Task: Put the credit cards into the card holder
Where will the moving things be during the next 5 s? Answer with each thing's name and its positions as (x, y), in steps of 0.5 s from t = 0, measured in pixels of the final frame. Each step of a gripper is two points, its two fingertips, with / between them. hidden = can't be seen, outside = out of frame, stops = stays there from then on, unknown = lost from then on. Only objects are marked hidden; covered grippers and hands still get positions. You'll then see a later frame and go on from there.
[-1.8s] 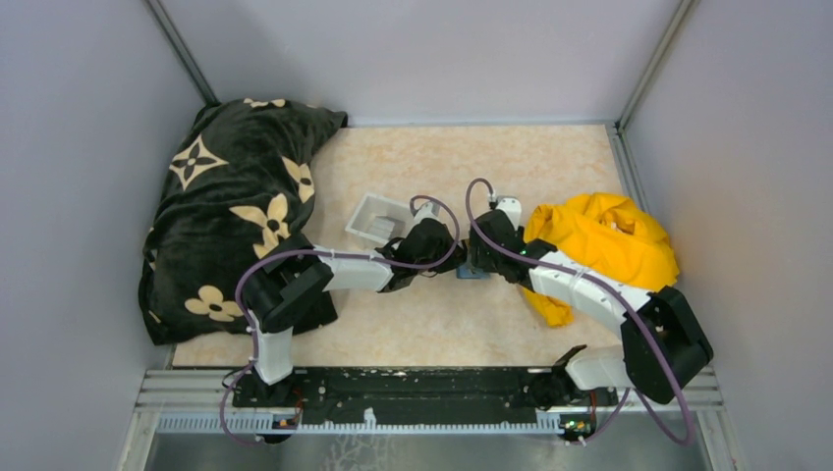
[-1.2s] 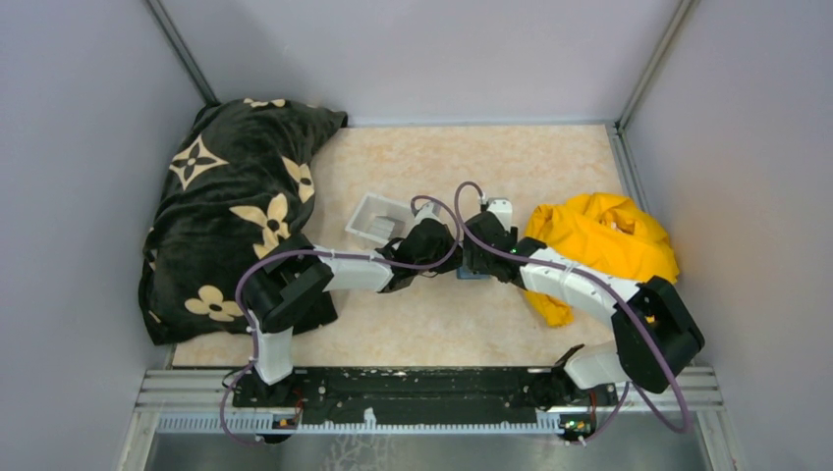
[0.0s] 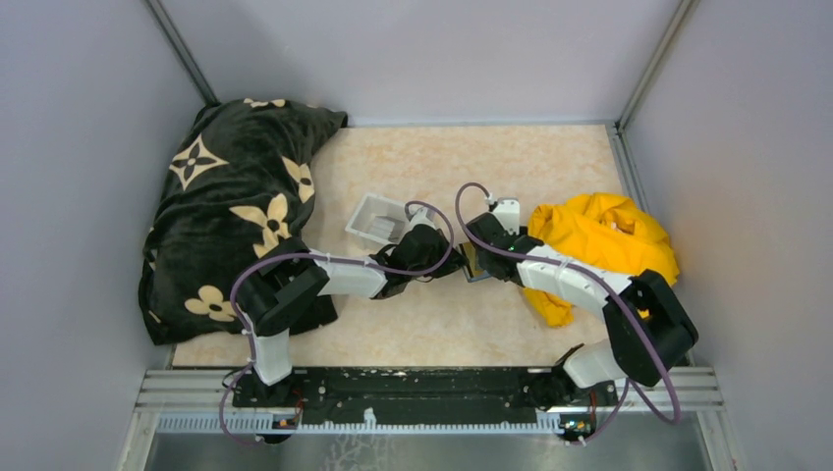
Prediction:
robot's right gripper: (490, 258)/(514, 258) (493, 252)/(517, 252) (485, 268)/(508, 266) (487, 278)/(493, 278) (488, 283)/(488, 283) (488, 275)/(488, 275) (489, 273)/(489, 273) (492, 267)/(492, 267) (496, 259)/(496, 259) (499, 248)/(499, 248) (493, 241)/(493, 241)

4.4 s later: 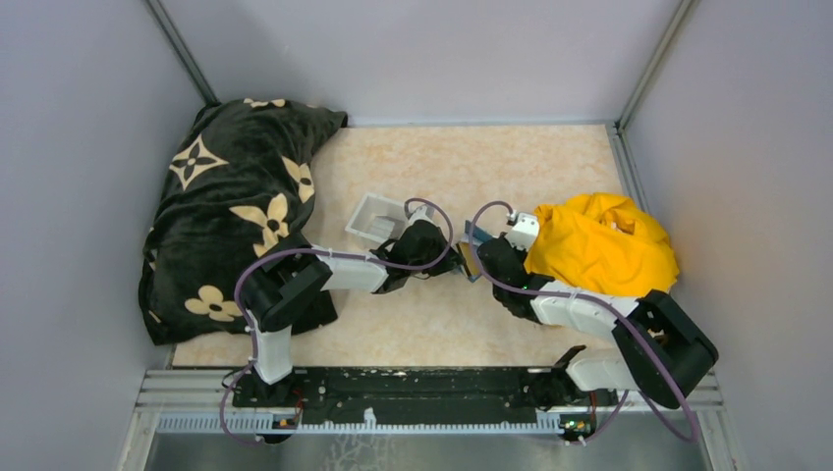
gold card with black stripe: (469, 259) (468, 253) (468, 246) (469, 244) (469, 243) (469, 243) (468, 243) (466, 241) stops
blue card holder: (475, 251) (470, 247) (467, 242) (466, 237) (467, 235) (467, 235) (468, 233) (474, 233) (479, 233) (483, 233) (490, 235)
robot's left gripper: (463, 259)/(463, 259) (459, 255)/(459, 255) (463, 244)/(463, 244) (466, 242)/(466, 242) (466, 242)/(466, 242) (465, 242)/(465, 242) (462, 243)/(462, 243) (459, 241)/(459, 241) stops
robot's right gripper: (499, 250)/(499, 250) (493, 242)/(493, 242) (492, 242)/(492, 242) (482, 232)/(482, 232) (477, 237)/(477, 237) (473, 242)/(473, 242) (472, 221)/(472, 221) (483, 212)/(483, 212) (487, 219)/(487, 219) (499, 218)/(499, 218) (506, 234)/(506, 234)

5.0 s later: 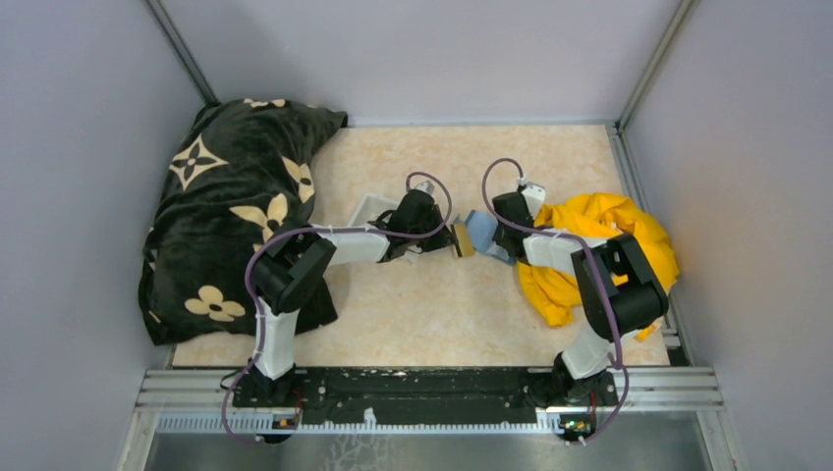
gold card with black stripe: (462, 239) (459, 237) (456, 233) (455, 219) (456, 229) (456, 234) stops
blue card holder: (491, 235) (485, 231) (480, 228) (474, 228) (469, 231) (465, 236) (464, 241) (461, 248) stops
robot's left gripper: (454, 240)/(454, 240) (451, 237)/(451, 237) (454, 234)/(454, 234) (452, 216)/(452, 216) (454, 232)/(454, 232) (451, 234)/(451, 234) (449, 233)/(449, 233) (450, 232)/(450, 232) (448, 232)/(448, 232) (450, 238)/(450, 238) (453, 238)/(453, 238)
robot's right gripper: (506, 235)/(506, 235) (504, 236)/(504, 236) (488, 223)/(488, 223) (481, 220)/(481, 220) (472, 223)/(472, 223) (468, 229)/(472, 230) (467, 232)/(473, 234) (466, 238)/(472, 240) (467, 240)/(473, 243) (463, 237)/(469, 239) (461, 236)/(466, 238)

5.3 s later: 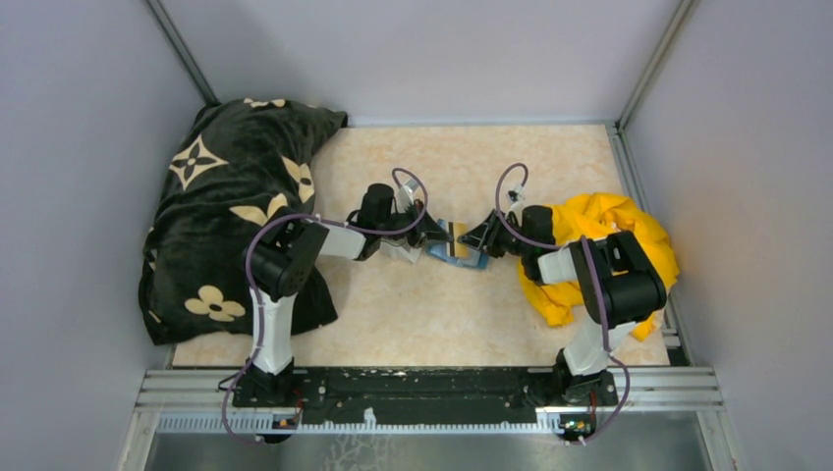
gold card with black stripe: (458, 239) (456, 236) (465, 243) (474, 248) (475, 247) (474, 246) (473, 244) (472, 243) (468, 243) stops
robot's left gripper: (453, 239)/(453, 239) (449, 236)/(451, 235) (440, 236)/(443, 235) (444, 239)/(448, 239) (436, 237)/(441, 237) (435, 239)/(440, 239) (438, 242)/(441, 243) (443, 246)/(445, 247) stops
robot's right gripper: (459, 238)/(464, 240) (460, 234)/(460, 234) (470, 246)/(470, 246) (477, 246)/(477, 246) (478, 244)/(478, 244) (477, 244)/(477, 244) (475, 243)/(475, 243) (475, 242)/(475, 242) (471, 244)/(471, 244) (464, 241)/(471, 245) (460, 242)/(470, 245)

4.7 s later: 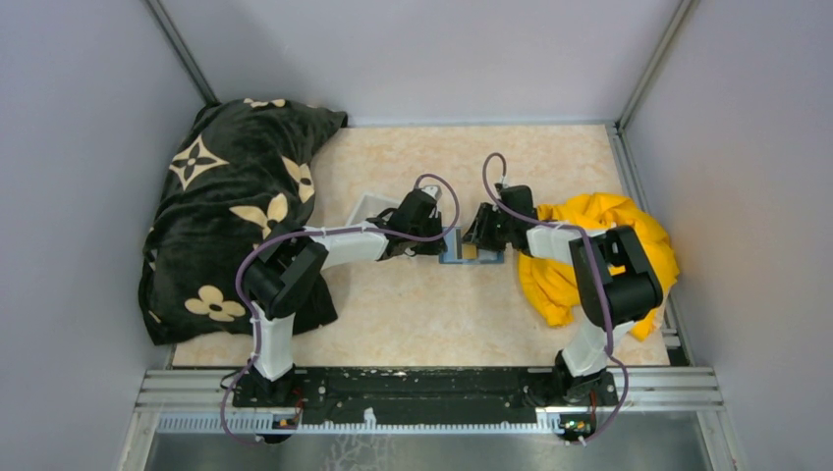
robot's left gripper: (445, 249)/(447, 249) (448, 251)/(450, 251) (443, 250)/(447, 250) (434, 250)/(438, 249) (435, 258)/(436, 258) (435, 262)/(436, 262) (435, 261)/(436, 261) (434, 261)/(435, 261) (430, 250)/(431, 250) (412, 221)/(427, 221) (380, 208)/(403, 204)
robot's right gripper: (462, 241)/(471, 244) (458, 243)/(468, 245) (453, 244)/(468, 246) (450, 246)/(469, 246) (443, 248)/(467, 246) (441, 250)/(465, 246) (445, 249)/(463, 245) (440, 251)/(463, 246) (441, 238)/(466, 234) (442, 197)/(473, 195) (419, 168)/(444, 161)

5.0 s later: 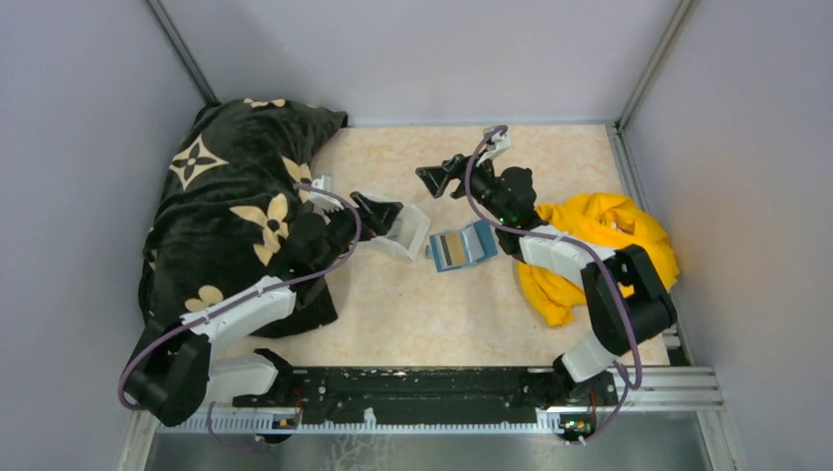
robot's left gripper: (379, 209)/(402, 204) (376, 201)/(396, 198) (355, 220)/(386, 212) (340, 225)/(372, 214) (338, 227)/(370, 215) (338, 227)/(370, 215) (340, 228)/(372, 216) stops
robot's right gripper: (419, 168)/(443, 161) (404, 154)/(424, 146) (379, 197)/(399, 183) (379, 212)/(392, 200) (376, 219)/(386, 207) (373, 221)/(381, 213) stops

